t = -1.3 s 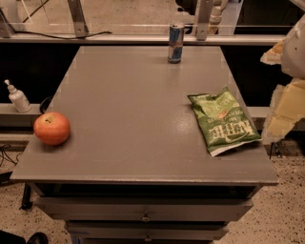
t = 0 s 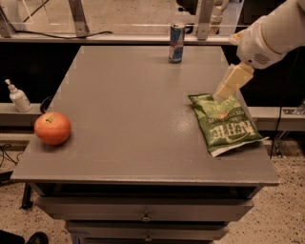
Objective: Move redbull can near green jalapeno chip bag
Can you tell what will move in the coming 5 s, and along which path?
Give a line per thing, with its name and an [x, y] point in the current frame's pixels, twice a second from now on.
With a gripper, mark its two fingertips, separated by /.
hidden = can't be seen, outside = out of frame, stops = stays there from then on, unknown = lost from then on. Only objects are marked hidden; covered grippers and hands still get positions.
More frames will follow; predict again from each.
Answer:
blue and silver Red Bull can: [176, 43] [176, 43] [176, 43] [176, 43] [176, 43] [176, 43] [176, 43] [186, 40] [196, 41] [206, 57] [214, 72]
robot gripper with yellow fingers: [216, 99]/[230, 40] [204, 86]/[221, 40] [191, 74]/[213, 41] [181, 62]/[199, 35] [171, 50]/[185, 29] [164, 43]/[175, 27] [169, 42]/[173, 35] [179, 39]/[183, 32] [189, 41]/[193, 33] [200, 56]/[204, 47] [207, 73]/[212, 64]

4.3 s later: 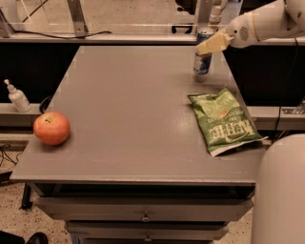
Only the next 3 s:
blue and silver Red Bull can: [203, 51] [211, 67] [215, 75] [216, 80] stops
green jalapeno chip bag: [224, 122] [224, 122] [226, 126] [229, 131] stops
robot gripper with yellow fingers: [197, 50]/[201, 42] [205, 67]/[209, 58] [208, 76]/[212, 67] [209, 81]/[213, 71] [213, 88]/[218, 75] [217, 95]/[223, 77] [219, 97]/[224, 78]

